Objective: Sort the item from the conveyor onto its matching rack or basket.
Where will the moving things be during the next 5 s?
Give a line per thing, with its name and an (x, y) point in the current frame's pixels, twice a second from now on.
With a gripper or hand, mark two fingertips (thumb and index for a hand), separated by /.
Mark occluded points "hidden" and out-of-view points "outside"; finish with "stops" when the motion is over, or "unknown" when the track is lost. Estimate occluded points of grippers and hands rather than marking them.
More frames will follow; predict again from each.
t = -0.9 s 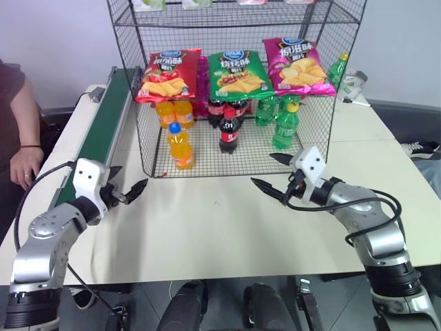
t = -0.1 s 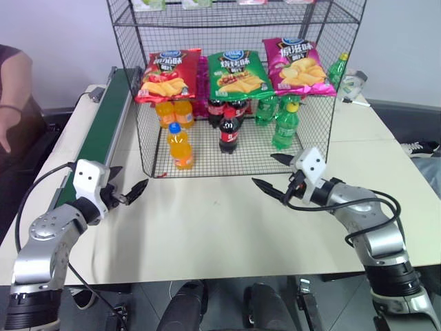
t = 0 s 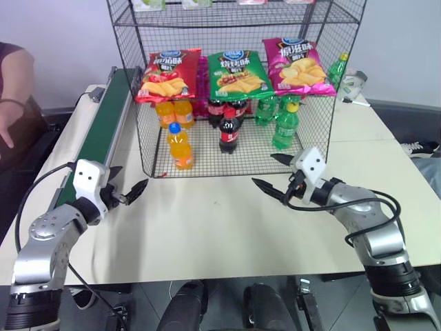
orange soda bottle with blue cap: (181, 147) (181, 147) (181, 147) (122, 112) (92, 78) (100, 74) (100, 86) (94, 99) (87, 114) (79, 129) (70, 145)
left gripper: (123, 166)/(148, 179) (122, 167)/(148, 179) (122, 168)/(147, 180) (122, 167)/(148, 178) (122, 165)/(147, 177) (74, 155)/(106, 159) (52, 161)/(88, 160) (51, 166)/(86, 165) (48, 167)/(83, 166) (43, 167)/(79, 165) (40, 165)/(76, 162)
right gripper: (252, 178)/(270, 154) (250, 178)/(268, 155) (248, 177)/(267, 154) (247, 177)/(266, 153) (245, 175)/(264, 152) (242, 176)/(260, 152) (239, 175)/(258, 151) stops
human hand: (12, 147)/(0, 153) (44, 138)/(50, 148) (170, 126)/(181, 141) (98, 84)/(109, 86) (70, 54)/(83, 51) (81, 54)/(95, 52) (80, 66)/(95, 64) (35, 137)/(42, 144) (12, 174)/(16, 185) stops

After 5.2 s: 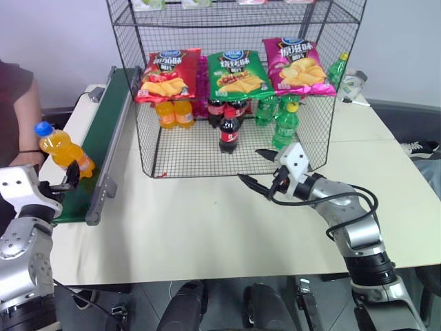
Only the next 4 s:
orange soda bottle with blue cap: (67, 152) (69, 146) (75, 133) (130, 140) (176, 148) (179, 144) stops
left gripper: (38, 164)/(75, 161) (45, 148)/(82, 143) (55, 128)/(90, 123) (116, 133)/(144, 130) (168, 141)/(187, 139) (167, 133)/(190, 132) (154, 128)/(182, 131) (129, 139)/(157, 148) (111, 161)/(139, 172)
human hand: (10, 177)/(14, 187) (9, 179)/(14, 187) (6, 181)/(14, 186) (6, 180)/(18, 187) (13, 177)/(26, 186) (20, 172)/(25, 181) (19, 173)/(23, 184) (20, 174)/(24, 183) (23, 171)/(28, 181)

